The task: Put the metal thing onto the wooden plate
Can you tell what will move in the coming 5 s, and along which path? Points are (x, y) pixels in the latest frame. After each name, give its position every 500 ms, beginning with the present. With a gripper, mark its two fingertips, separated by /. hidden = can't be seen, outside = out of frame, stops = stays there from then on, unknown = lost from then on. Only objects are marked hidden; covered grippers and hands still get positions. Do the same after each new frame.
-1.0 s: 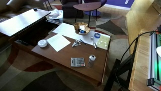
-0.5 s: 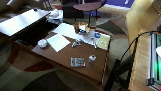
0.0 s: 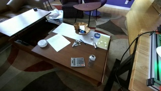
gripper: outside/(129, 0) (128, 17)/(119, 22) (128, 16)/(118, 21) (123, 29)/(112, 32) (119, 33)/(109, 37) (111, 35)/(102, 35) (105, 38)/(97, 37) (104, 36)/(96, 36) (100, 41)/(93, 41) (98, 43)/(92, 43) (96, 42)/(89, 42)

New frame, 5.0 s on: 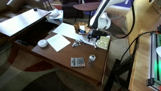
shiny metal cylinder: (95, 45) (95, 45) (95, 45) (95, 45) (95, 45) (95, 45) (95, 45) (94, 45) (92, 43) (90, 38) (89, 35)
gripper: (96, 42)/(89, 42) (95, 42)/(89, 42) (97, 42)/(90, 42) (97, 43)/(91, 43) (97, 43)/(91, 43) (97, 44)/(90, 44) (96, 45)/(91, 45) (94, 45)/(92, 45) (93, 43)/(90, 43) (90, 38)/(88, 38) (89, 32)/(87, 31)

